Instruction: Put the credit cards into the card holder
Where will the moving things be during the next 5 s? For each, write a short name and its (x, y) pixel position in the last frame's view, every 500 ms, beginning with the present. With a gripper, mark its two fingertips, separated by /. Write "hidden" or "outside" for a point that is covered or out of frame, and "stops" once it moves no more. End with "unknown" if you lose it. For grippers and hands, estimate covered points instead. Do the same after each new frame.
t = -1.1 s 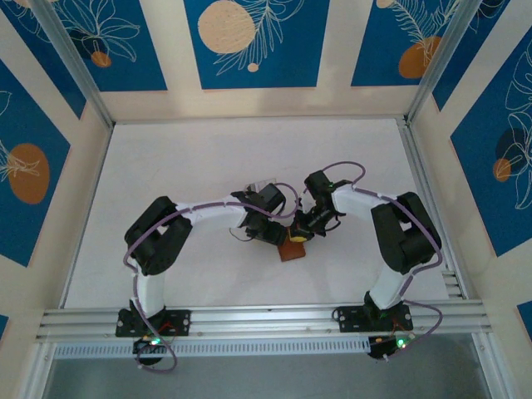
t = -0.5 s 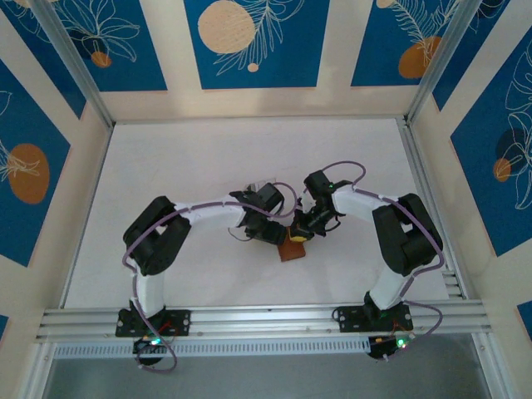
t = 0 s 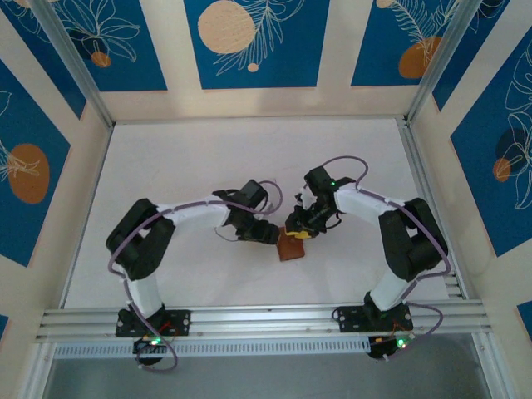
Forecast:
robot's left gripper: (258, 239)/(274, 241) (244, 226)/(260, 223) (227, 218)/(249, 213) (190, 187)/(219, 187) (154, 203)/(186, 199) (152, 198)/(184, 196) (149, 203)/(180, 203) (152, 195)/(182, 194) (151, 189)/(180, 188) (156, 190)/(184, 190) (157, 190)/(185, 191)
robot's right gripper: (287, 233)/(296, 236) (293, 241)/(306, 244) (293, 238)/(307, 240) (309, 196)/(339, 199) (332, 187)/(360, 192) (344, 188)/(373, 191) (343, 194)/(371, 196) (336, 190)/(361, 189) stops

